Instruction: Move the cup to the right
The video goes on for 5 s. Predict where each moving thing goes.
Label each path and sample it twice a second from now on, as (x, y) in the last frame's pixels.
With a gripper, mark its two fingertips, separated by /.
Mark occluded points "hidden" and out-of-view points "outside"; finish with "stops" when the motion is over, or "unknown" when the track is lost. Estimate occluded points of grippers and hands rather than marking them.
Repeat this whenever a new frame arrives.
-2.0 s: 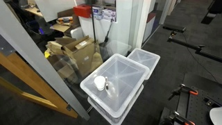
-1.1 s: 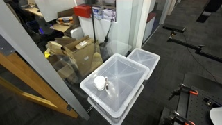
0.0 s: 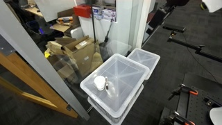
gripper: (157, 24)/(148, 32) (140, 35)/(131, 44) (128, 42)/(119, 51) (125, 44)/(116, 53) (120, 48)/(112, 56) (114, 56)/(105, 62) (111, 62)/(102, 67) (110, 65)/(101, 70) (109, 67)/(100, 72) (110, 69)/(101, 74) (109, 71)/(101, 76)

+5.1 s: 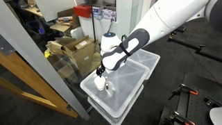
white paper cup: (100, 83) (100, 83) (100, 83) (100, 83) (100, 83) (100, 83) (98, 82) (97, 80) (98, 75) (104, 70) (110, 67)
gripper: (109, 72)/(101, 76) (108, 73)/(99, 78) (107, 74)/(99, 79) (107, 76)/(99, 80) (107, 76)/(99, 81) (105, 78)/(101, 80) (102, 79)/(102, 79) (101, 77)/(100, 77) (102, 72)/(102, 72) (109, 68)/(109, 68) (114, 65)/(114, 65)

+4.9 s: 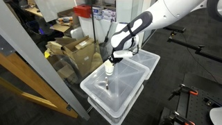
white paper cup: (109, 67) (113, 65) (115, 63) (118, 61) (120, 60) (121, 60) stops
gripper: (114, 66)/(113, 66) (117, 64)/(117, 64) (121, 62)/(120, 62) (123, 60)/(123, 60) (125, 58)/(124, 58) (126, 58)/(125, 58) (126, 61)/(125, 61) (127, 60)/(122, 60) (129, 58)/(121, 56) (132, 56)/(123, 54) (132, 50)/(122, 49)

